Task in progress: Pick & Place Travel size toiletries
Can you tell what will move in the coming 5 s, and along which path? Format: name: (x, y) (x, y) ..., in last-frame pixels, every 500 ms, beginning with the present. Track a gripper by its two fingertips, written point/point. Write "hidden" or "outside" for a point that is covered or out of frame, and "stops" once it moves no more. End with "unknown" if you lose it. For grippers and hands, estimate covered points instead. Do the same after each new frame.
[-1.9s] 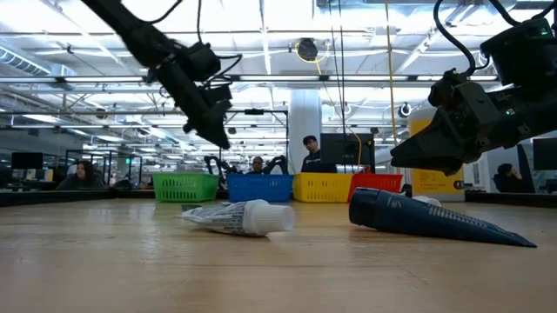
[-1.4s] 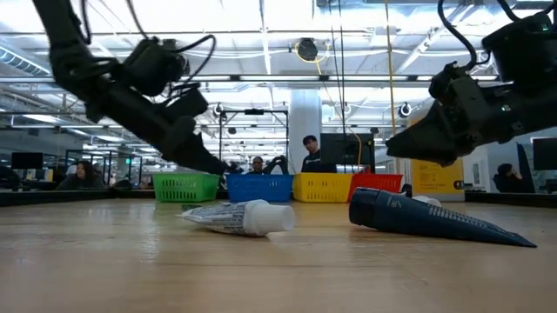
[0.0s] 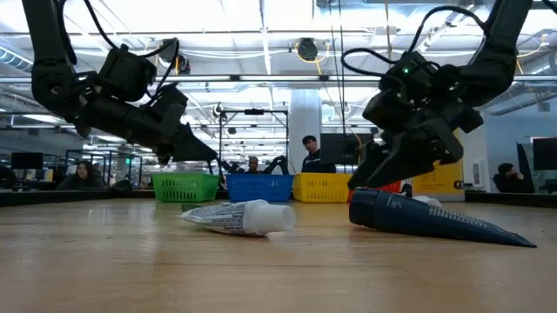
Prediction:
small white tube: hidden hidden hidden hidden hidden hidden hidden (411, 201) (414, 203) (416, 203) (361, 186)
robot's left gripper: (219, 157)/(220, 156) (230, 144)/(231, 143) (232, 144)/(232, 143) (231, 145)/(232, 145) stops
robot's right gripper: (367, 185)/(350, 187) (360, 204)/(343, 206) (370, 168)/(351, 173) (412, 185)/(369, 182) (410, 212)/(378, 211) (390, 210)/(380, 210) (356, 175)/(354, 176) (402, 194)/(373, 198) (392, 194)/(378, 194) (410, 218)/(404, 213) (329, 150)/(330, 150)

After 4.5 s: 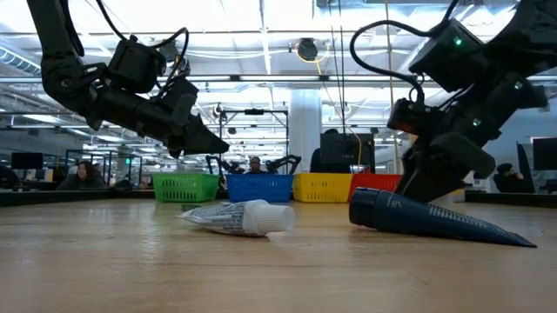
small white tube: (416, 203) (361, 186) (305, 169) (261, 156) hidden hidden hidden hidden hidden hidden hidden
white tube with red label: hidden hidden hidden (411, 202) (411, 202) (411, 202) (410, 201) (402, 197) (377, 200) (352, 171) (335, 154)
robot's left gripper: (231, 149)/(231, 148) (231, 149)/(232, 148) (227, 159)/(228, 158) (224, 166)/(224, 165) (224, 166)/(225, 165) (224, 165)/(225, 165) (223, 165)/(224, 165) (226, 155)/(227, 155) (268, 132)/(269, 132) (316, 141)/(318, 138) (346, 166)/(354, 143)
robot's right gripper: (410, 218)/(404, 213) (329, 150)/(330, 150) (259, 118)/(259, 118) (259, 156)/(259, 156) (260, 154)/(263, 155) (316, 136)/(318, 137) (418, 181)/(425, 187) (416, 192)/(418, 194) (396, 206)/(394, 204) (367, 179)/(367, 178) (359, 164)/(358, 163)

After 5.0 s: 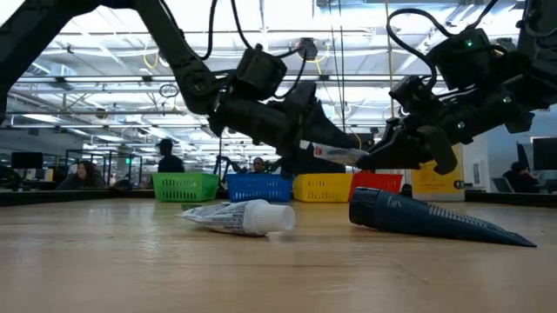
white tube with red label: (335, 154) (339, 158) (342, 163) (299, 146) (256, 137) (257, 165) hidden hidden hidden hidden hidden
robot's left gripper: (346, 166)/(354, 143) (352, 159)/(356, 149) (353, 157)/(354, 155) (319, 144)/(319, 143) (258, 142)/(258, 142) (266, 169)/(267, 169) (268, 175)/(269, 175) (261, 177)/(264, 177) (260, 152)/(261, 148) (271, 149)/(270, 147) (272, 142)/(271, 140)
robot's right gripper: (359, 164)/(358, 163) (359, 164)/(358, 162) (362, 170)/(360, 167) (367, 162)/(362, 160) (368, 163)/(365, 160) (365, 156)/(362, 155) (366, 159)/(363, 157) (366, 160)/(363, 158) (367, 162)/(365, 162) (369, 148)/(363, 151) (420, 105)/(396, 132)

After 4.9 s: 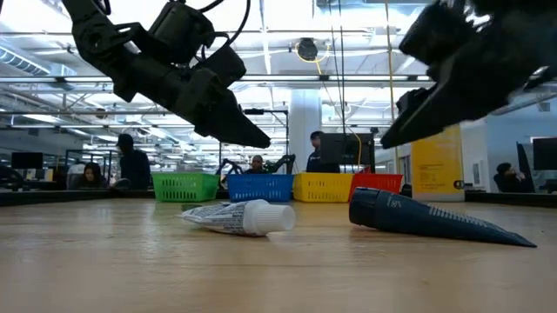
dark blue tube: (433, 218) (433, 218) (430, 217) (409, 210) (338, 92) (350, 144) (366, 169) hidden hidden hidden hidden
robot's left gripper: (272, 143)/(270, 140) (272, 142)/(270, 139) (269, 145)/(268, 142) (267, 145)/(267, 143) (269, 144)/(270, 144) (263, 153)/(265, 154) (257, 162)/(259, 163) (256, 163)/(258, 163) (254, 163)/(257, 163) (227, 172)/(220, 176) (242, 153)/(208, 149)
robot's right gripper: (403, 131)/(384, 143) (431, 140)/(398, 163) (425, 225)/(389, 221) (396, 226)/(386, 218) (328, 96)/(330, 96) (348, 139)/(352, 140) (358, 170)/(362, 170) (358, 176)/(364, 176) (336, 144)/(346, 145) (340, 147)/(344, 150) (352, 164)/(356, 166)

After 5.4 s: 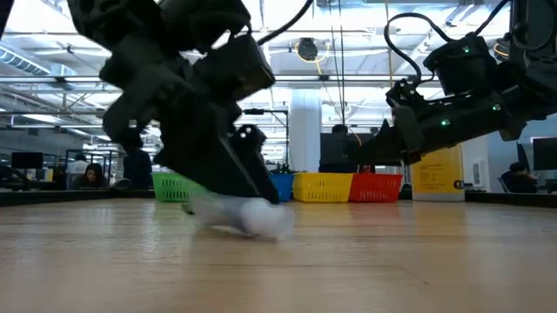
white toothpaste tube with ribbed cap: (241, 215) (184, 222) (159, 223) (179, 217) (228, 150) (256, 138) hidden hidden hidden hidden hidden
dark item in clear plastic wrapper: hidden (247, 216) (247, 216) (247, 216) (247, 216) (247, 216) (247, 216) (247, 216) (247, 216) (247, 216) (284, 215)
robot's left gripper: (274, 202)/(252, 203) (257, 198)/(233, 198) (187, 193)/(126, 197) (201, 248)/(162, 257) (252, 125)/(247, 126) (274, 133)/(275, 134) (277, 177)/(277, 179) (276, 178)/(276, 181) (268, 146)/(268, 150) (248, 158)/(243, 153) (276, 212)/(275, 212)
robot's right gripper: (350, 158)/(354, 161) (348, 151)/(351, 155) (346, 147)/(350, 151) (347, 147)/(350, 152) (347, 148)/(350, 152) (347, 147)/(350, 151) (348, 153)/(352, 155) (348, 153)/(352, 155) (349, 153)/(353, 156) (349, 153)/(352, 156) (345, 142)/(349, 147)

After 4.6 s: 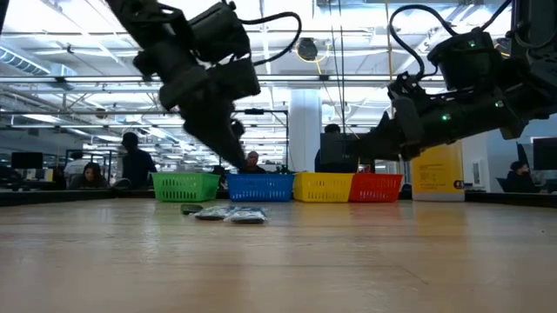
dark item in clear plastic wrapper: (247, 216) (293, 215) (320, 214) (320, 214) (320, 214) (319, 214) (324, 214) (318, 214) (307, 215) (306, 214) (308, 209)
robot's left gripper: (248, 170)/(243, 166) (303, 204)/(302, 204) (333, 147)/(333, 147) (314, 196)/(314, 196) (311, 212)/(311, 212) (316, 187)/(316, 187) (314, 219)/(315, 219) (316, 222)/(317, 222) (324, 170)/(324, 170) (293, 204)/(293, 203) (306, 223)/(306, 223)
robot's right gripper: (348, 150)/(351, 154) (345, 142)/(349, 146) (351, 160)/(345, 164) (362, 188)/(336, 174) (364, 218)/(331, 186) (352, 222)/(322, 190) (350, 220)/(319, 187) (330, 216)/(306, 181) (354, 181)/(335, 164) (336, 167)/(335, 184) (318, 195)/(322, 217)

